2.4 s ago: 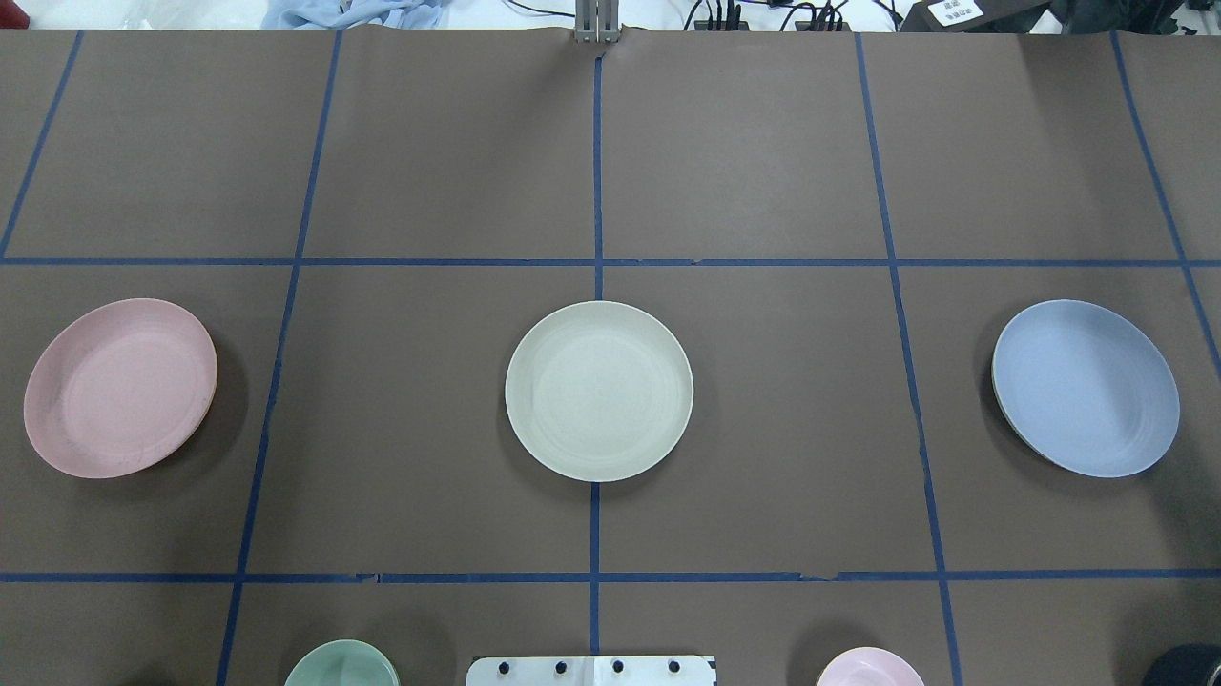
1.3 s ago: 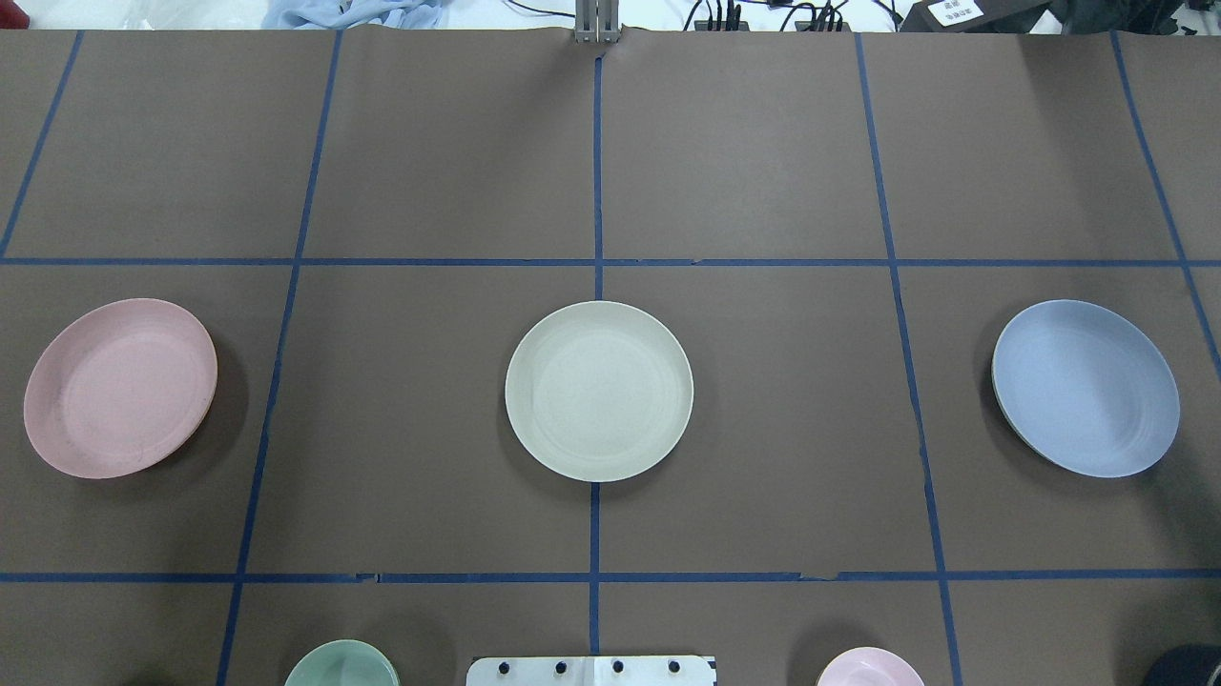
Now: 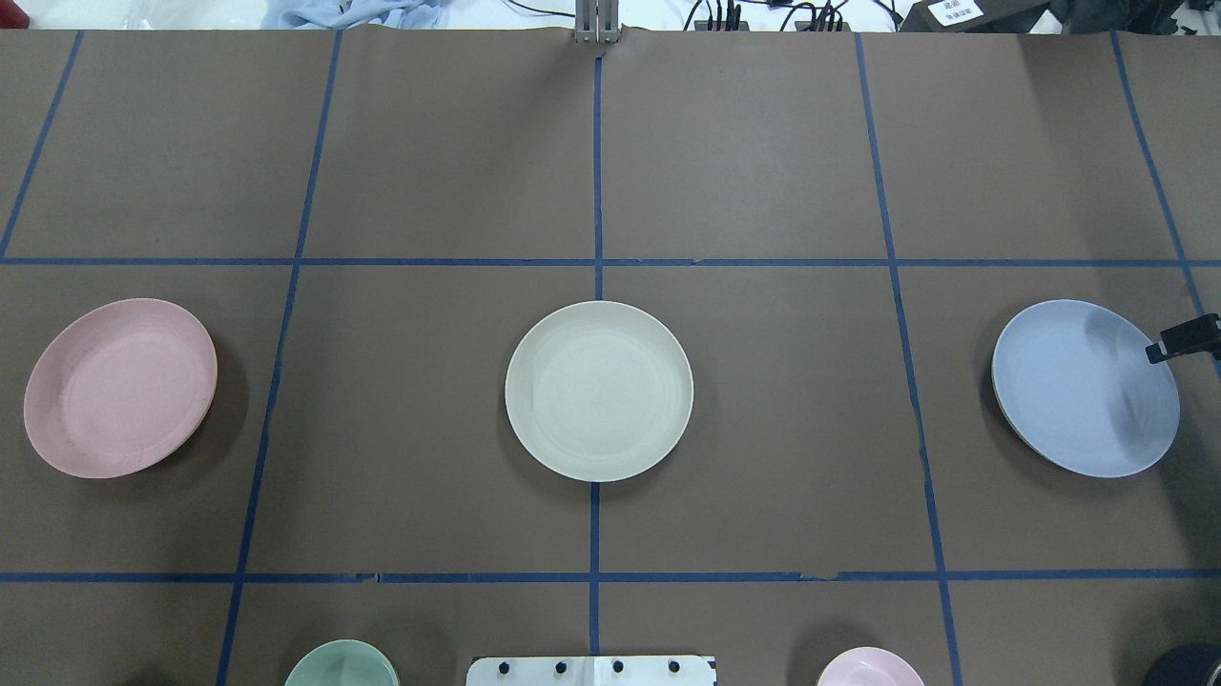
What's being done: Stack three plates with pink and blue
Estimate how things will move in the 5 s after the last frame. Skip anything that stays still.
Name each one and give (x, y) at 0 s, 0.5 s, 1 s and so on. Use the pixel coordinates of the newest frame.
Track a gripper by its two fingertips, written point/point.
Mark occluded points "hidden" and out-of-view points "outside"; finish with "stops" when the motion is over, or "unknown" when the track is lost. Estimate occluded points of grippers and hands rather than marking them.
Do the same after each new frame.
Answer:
blue plate: (1086, 387) (1086, 387) (1086, 387) (1086, 387) (1086, 387) (1081, 389) (1071, 392) (1064, 392) (1060, 382) (1057, 373) (1058, 372)
robot's left gripper: outside outside outside outside outside outside outside outside outside outside/(33, 369) (14, 365)/(51, 372)
robot's right gripper: (1154, 357)/(1214, 353) (1137, 369)/(1195, 365) (1136, 377)/(1189, 373) (1147, 381)/(1170, 380) (1147, 385)/(1170, 383) (1143, 385)/(1178, 383) (1148, 386)/(1153, 386) (1146, 385)/(1149, 385) (1144, 374)/(1147, 374) stops

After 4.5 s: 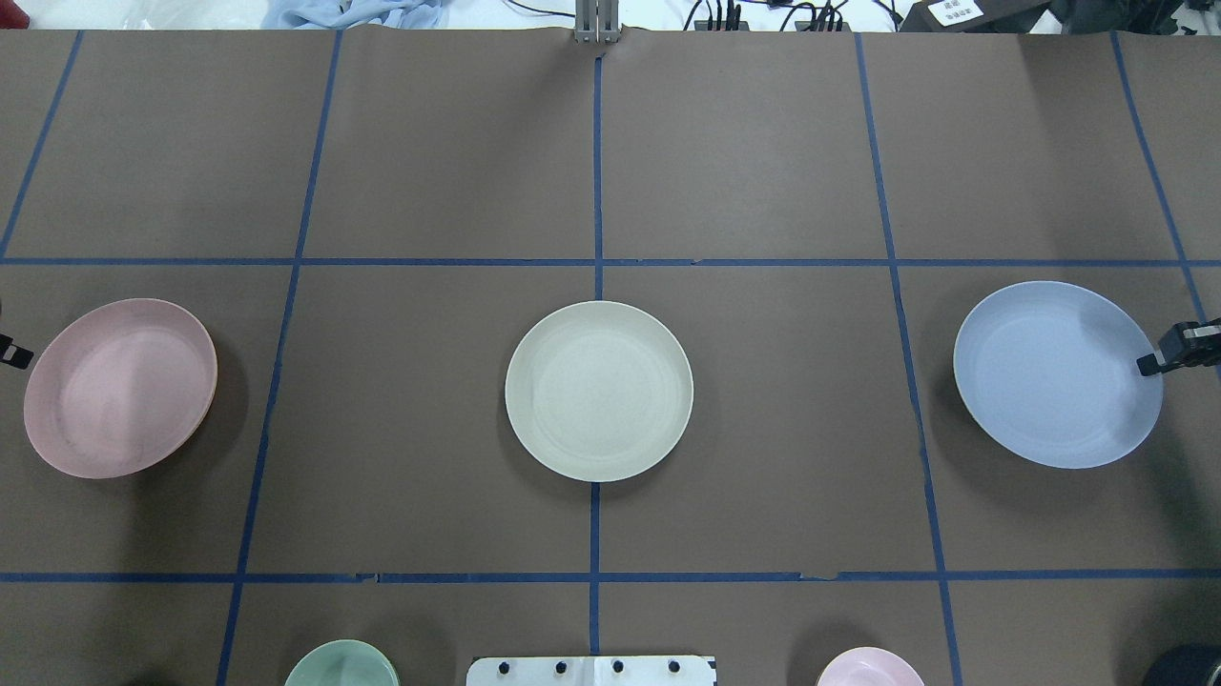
pink plate: (120, 387) (120, 387) (120, 387) (120, 387) (195, 349) (277, 320) (456, 329) (582, 368) (609, 371) (609, 376) (605, 382)
blue plate: (1057, 373) (1058, 372) (1058, 371) (1059, 370) (1056, 363) (1053, 358) (1040, 338) (1023, 316) (1019, 311) (1011, 303) (1002, 295)
robot's left gripper: outside/(33, 368) (14, 365)/(50, 372) (30, 368)/(59, 374) (51, 375)/(58, 377) (103, 359)/(105, 359) (218, 311)/(220, 311) (393, 337)/(395, 336) (483, 366)/(485, 365) (516, 370)/(518, 370) (512, 372)/(515, 372) (506, 374)/(513, 373)
robot's right gripper: (1144, 368)/(1146, 368) (1145, 366)/(1147, 366) (1145, 365)/(1148, 366) (1145, 365)/(1147, 365) (1144, 362)/(1147, 362) (1138, 355)/(1141, 355) (1125, 338)/(1127, 338) (1111, 322)/(1113, 323) stops

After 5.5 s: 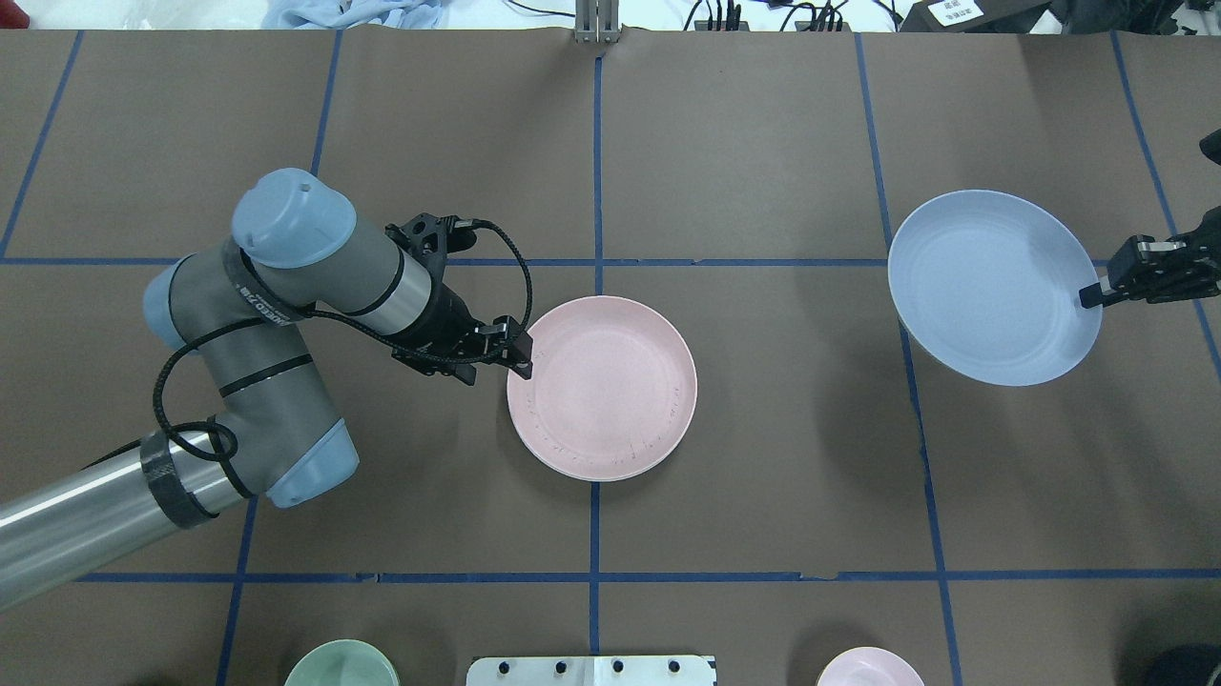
blue plate: (994, 288) (860, 281) (736, 288) (648, 323) (615, 347) (599, 362) (599, 369) (601, 387) stops
robot's left gripper: (471, 374)/(521, 369) (391, 345)/(454, 342) (295, 322)/(354, 329) (279, 316)/(338, 324) (278, 316)/(337, 323) (278, 316)/(337, 323) (279, 316)/(338, 323) (278, 316)/(338, 323) (249, 304)/(307, 314) (93, 273)/(151, 297) outside
robot's right gripper: (1080, 301)/(1082, 302) (959, 296)/(962, 298) (809, 314)/(812, 316) (727, 363)/(730, 365) (689, 384)/(693, 386) (688, 393)/(691, 395) (686, 398)/(689, 399) (676, 386)/(710, 403) (736, 333)/(797, 368) (966, 287)/(1030, 307) (1198, 280)/outside

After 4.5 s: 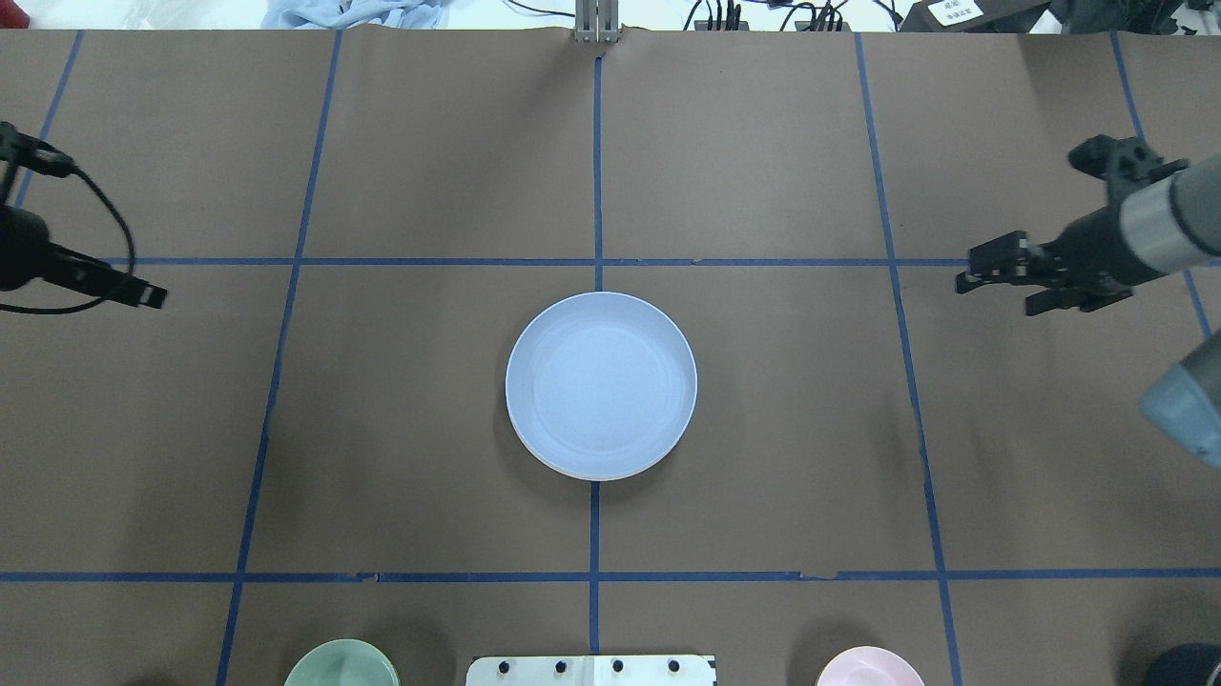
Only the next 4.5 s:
robot's left gripper: (102, 275)/(160, 298) outside outside outside outside outside outside outside outside outside
robot's right gripper: (956, 288)/(1020, 308) (1191, 280)/outside outside outside outside outside outside stops

